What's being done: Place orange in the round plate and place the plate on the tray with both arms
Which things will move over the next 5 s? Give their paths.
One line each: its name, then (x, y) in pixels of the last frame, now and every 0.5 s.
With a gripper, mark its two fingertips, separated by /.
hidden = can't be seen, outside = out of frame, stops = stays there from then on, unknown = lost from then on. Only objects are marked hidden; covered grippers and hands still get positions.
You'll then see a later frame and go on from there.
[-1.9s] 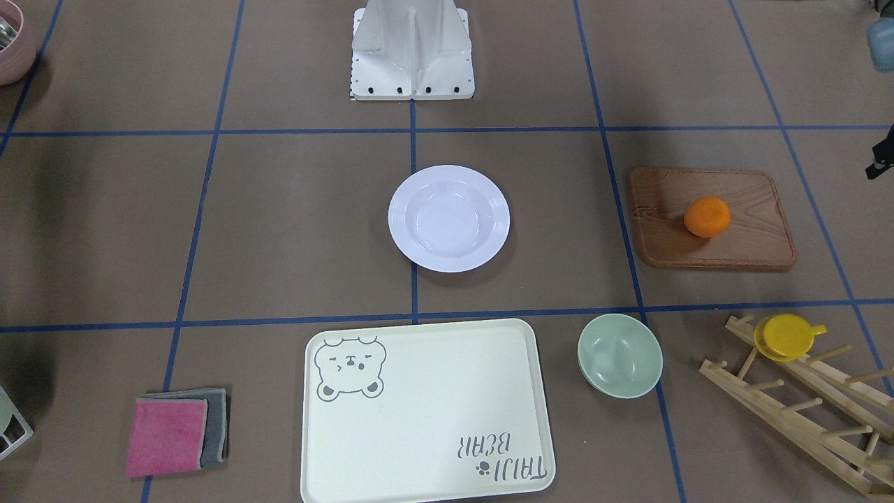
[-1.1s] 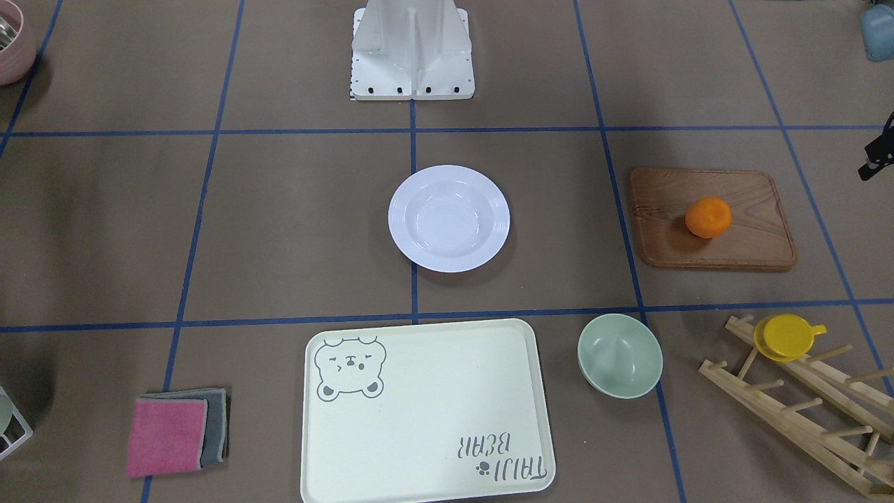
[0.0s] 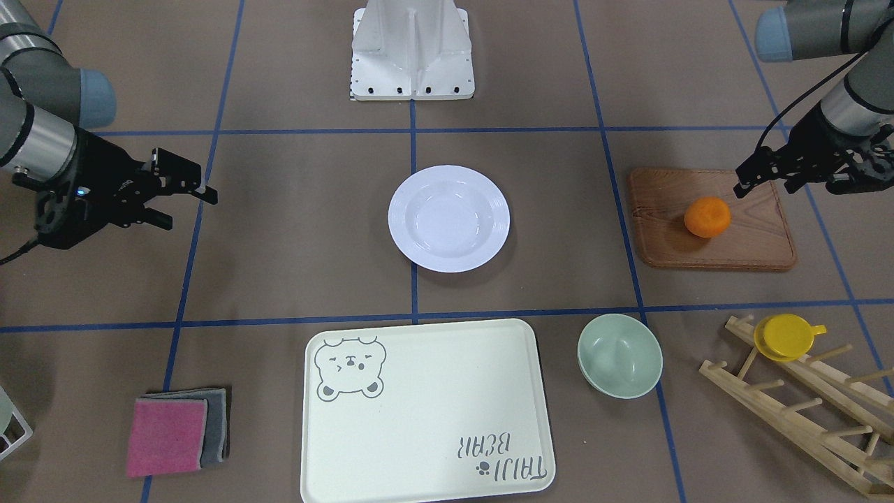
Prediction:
orange: (707, 217) (707, 217) (707, 217) (706, 217) (701, 217) (696, 217) (627, 212) (559, 206) (502, 199) (470, 195) (454, 196)
robot's left gripper: (786, 190)/(739, 193) (764, 208)/(717, 213) (745, 223)/(701, 228) (730, 220)/(688, 226) (724, 214)/(683, 220) (710, 212)/(673, 217) (683, 212)/(647, 217) (586, 209)/(549, 216) (512, 190)/(473, 196) (495, 189)/(450, 197) (503, 189)/(454, 197)
robot's right gripper: (218, 199)/(176, 224) (276, 208)/(239, 229) (283, 204)/(247, 226) (286, 202)/(249, 224) (290, 203)/(253, 225) (297, 203)/(260, 225) (325, 200)/(288, 222) (364, 187)/(331, 213) (371, 191)/(343, 216) (386, 186)/(359, 210) (398, 193)/(369, 216)

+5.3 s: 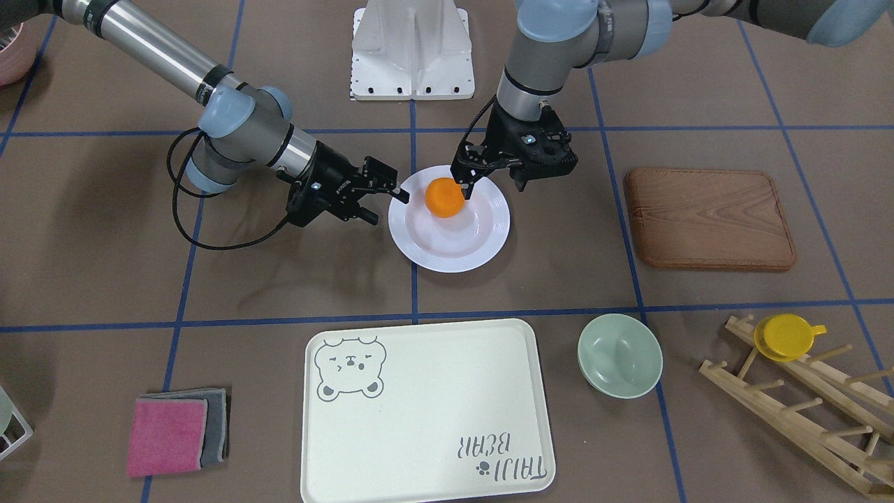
orange: (446, 197) (447, 198) (453, 198) (467, 197) (481, 196) (497, 214) (507, 233) (496, 282) (465, 333) (433, 384) (417, 398)
round white plate: (448, 218) (448, 218) (452, 217) (461, 216) (471, 214) (476, 212) (480, 227) (473, 267) (451, 314) (429, 360) (416, 380)
robot's left gripper: (517, 188)/(468, 194) (528, 187)/(479, 193) (536, 187)/(487, 193) (548, 188)/(498, 193) (563, 189)/(513, 193) (600, 189)/(548, 191) (619, 188)/(567, 189) (651, 197)/(598, 196) (659, 200)/(605, 198) stops
robot's right gripper: (407, 200)/(378, 221) (420, 201)/(392, 220) (429, 198)/(402, 216) (437, 196)/(416, 211) (437, 195)/(426, 205) (436, 198)/(435, 199) (440, 194)/(438, 195) (427, 240)/(426, 240) (412, 303)/(411, 303) (393, 331)/(392, 331) (386, 336)/(384, 336)

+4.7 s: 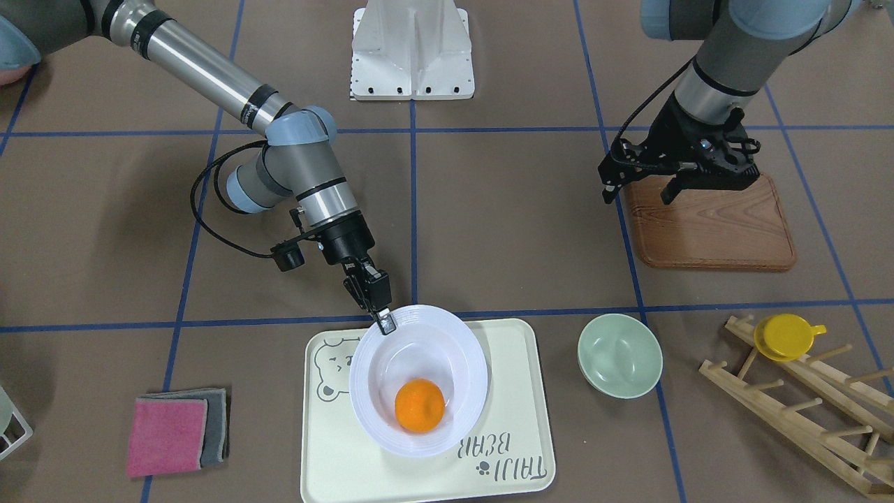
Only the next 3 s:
orange: (419, 405) (415, 393) (411, 381) (412, 379) (411, 376) (405, 372) (402, 370)
robot's left gripper: (661, 200)/(608, 199) (662, 200)/(608, 198) (664, 200)/(610, 198) (687, 204)/(632, 200) (781, 204)/(724, 196) (864, 184)/(806, 176) (882, 163)/(827, 157)
robot's right gripper: (390, 333)/(389, 333) (388, 336)/(380, 334) (389, 307)/(350, 303) (303, 267)/(245, 273) (174, 285)/(104, 295) outside outside

